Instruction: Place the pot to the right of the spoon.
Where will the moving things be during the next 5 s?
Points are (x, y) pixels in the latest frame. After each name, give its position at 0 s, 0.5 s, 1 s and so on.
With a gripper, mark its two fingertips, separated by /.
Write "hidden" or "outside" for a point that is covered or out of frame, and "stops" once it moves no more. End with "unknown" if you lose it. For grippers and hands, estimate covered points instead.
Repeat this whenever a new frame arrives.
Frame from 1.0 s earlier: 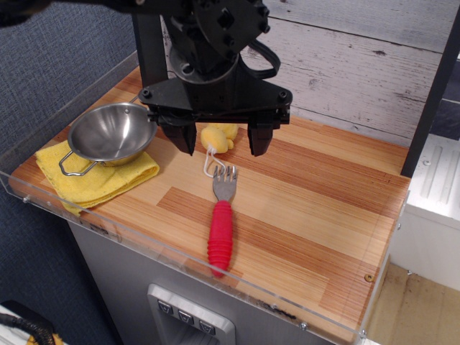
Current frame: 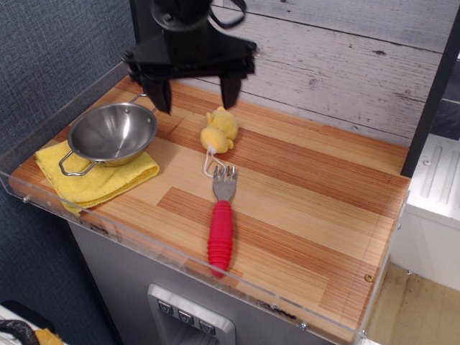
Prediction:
silver metal pot: (113, 134) (113, 134) (113, 134) (114, 136) (116, 137) (113, 147) (115, 149) (144, 123) (177, 108) (262, 120) (312, 157)
yellow folded cloth: (96, 167) (96, 167) (96, 167) (97, 167) (99, 167) (102, 169) (109, 170) stops
black robot gripper: (165, 113)/(229, 109) (136, 122)/(195, 117) (126, 146)/(180, 139) (130, 156)/(180, 154) (139, 157)/(170, 157) (150, 157)/(164, 157) (154, 153)/(165, 153) (161, 106)/(172, 106) (193, 92)/(204, 91) (280, 103)/(292, 103) (333, 144)/(346, 144)

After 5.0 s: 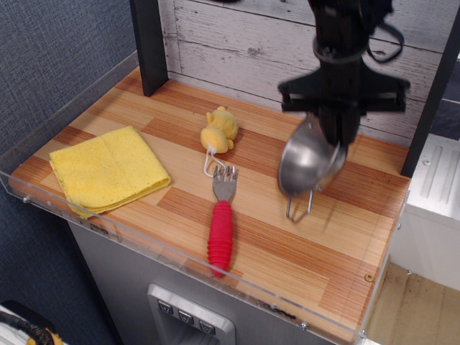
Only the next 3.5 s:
silver metal pot: (312, 157) (302, 163) (292, 169) (280, 170) (264, 175) stops
black robot gripper: (333, 144)/(346, 144) (332, 161)/(345, 161) (332, 178)/(344, 178) (311, 181)/(339, 183) (279, 190)/(333, 192) (273, 144)/(331, 144) (263, 93)/(325, 91) (263, 93)/(325, 91)

